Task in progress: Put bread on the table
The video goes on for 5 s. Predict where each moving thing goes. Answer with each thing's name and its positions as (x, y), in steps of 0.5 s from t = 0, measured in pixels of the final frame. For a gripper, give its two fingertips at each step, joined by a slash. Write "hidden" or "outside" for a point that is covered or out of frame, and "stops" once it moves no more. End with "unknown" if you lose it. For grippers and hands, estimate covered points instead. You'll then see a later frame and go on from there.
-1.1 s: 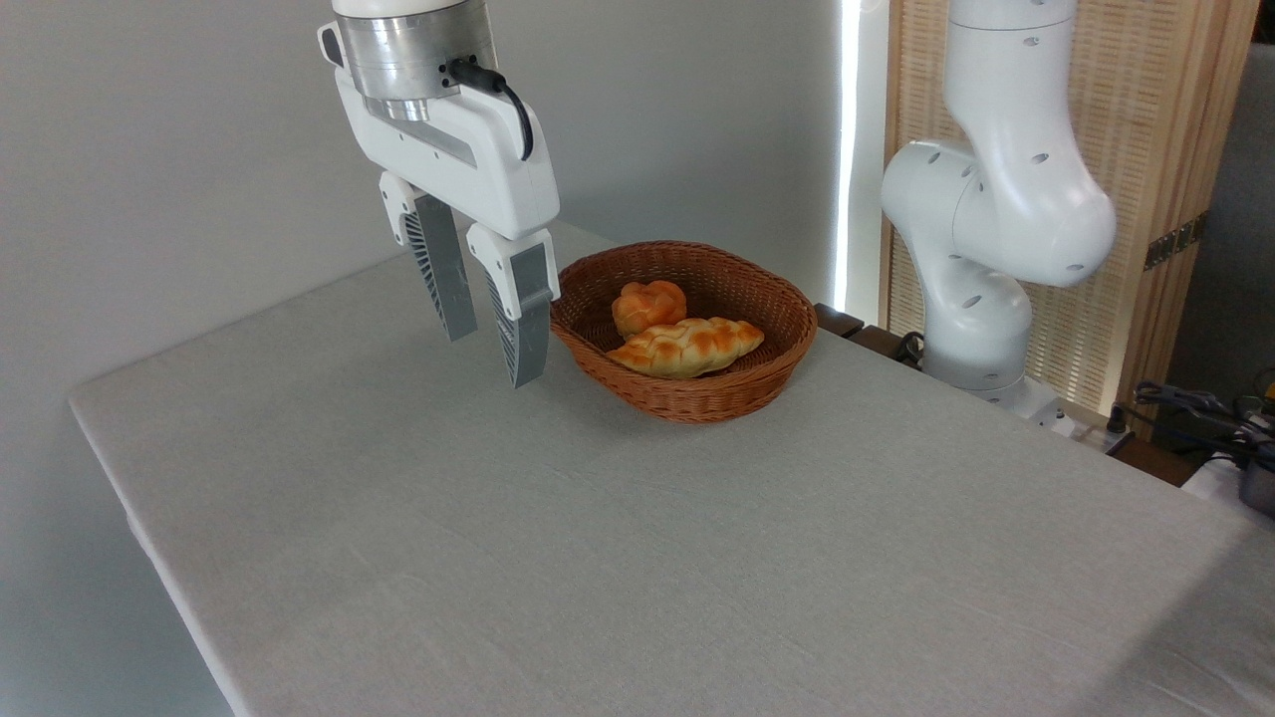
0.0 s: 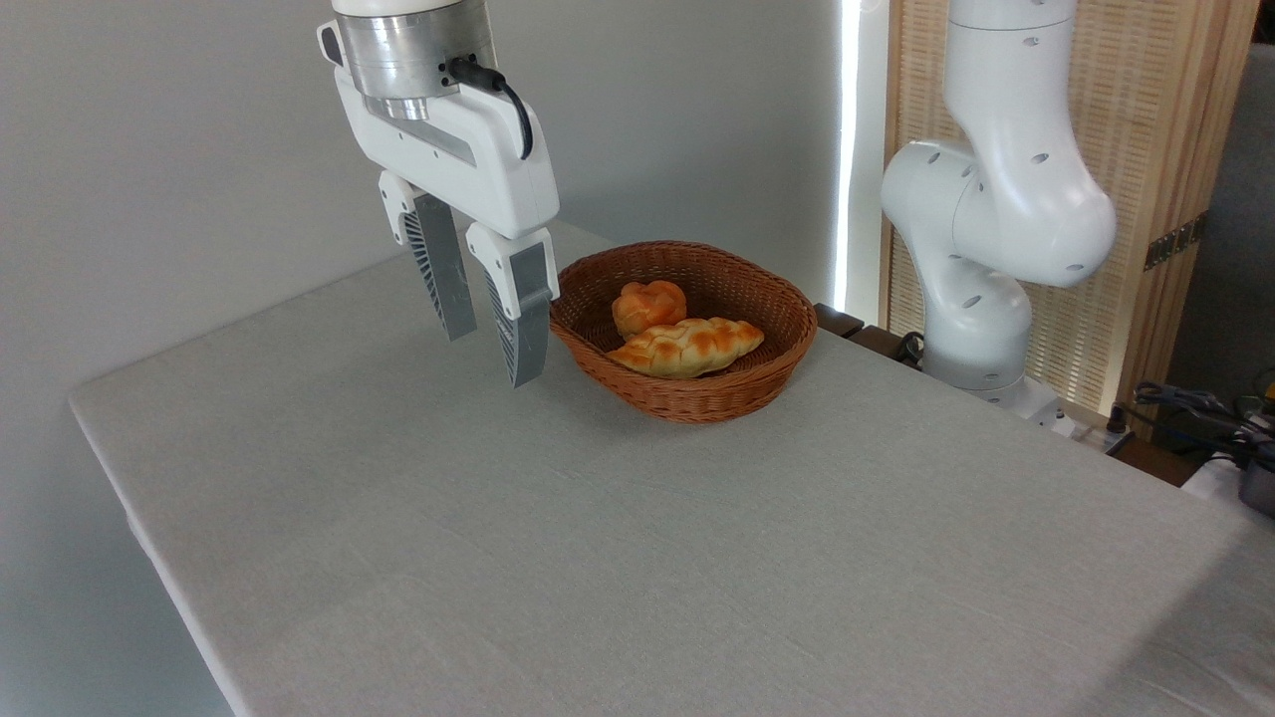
round orange bread roll: (649, 311) (649, 311) (649, 311) (649, 311) (649, 311) (649, 312) (627, 306) (577, 286) (526, 265) (457, 342) (415, 419)
robot gripper: (460, 335)/(526, 380) (529, 307)/(574, 340) (598, 279)/(621, 299) (651, 267)/(657, 278) (646, 301)/(653, 317) (648, 310)/(655, 326) (624, 304)/(632, 318) (570, 278)/(583, 292) (516, 252)/(534, 265) (443, 326)/(463, 343) (400, 380)/(425, 411)

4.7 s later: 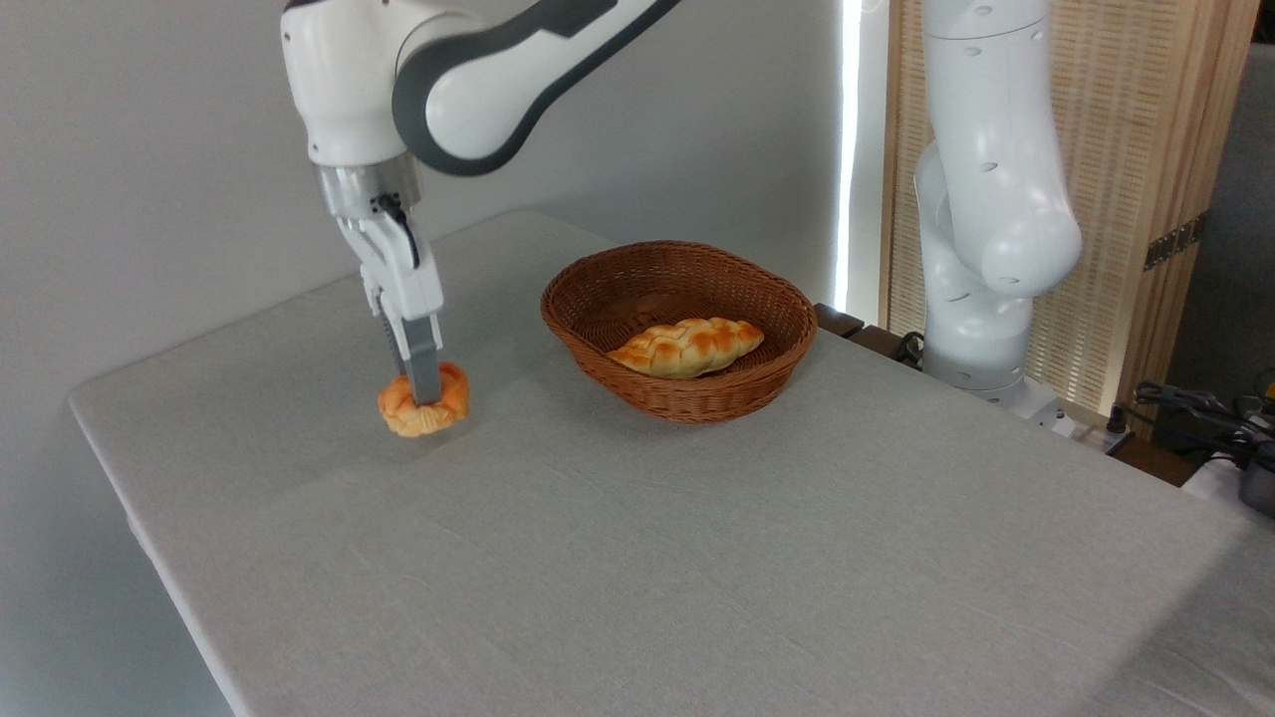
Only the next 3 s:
round orange bread roll: (424, 398) (408, 432) stops
robot gripper: (408, 382)/(428, 402) (394, 378)/(422, 416) (416, 353)/(474, 390) (454, 356)/(532, 398) stops

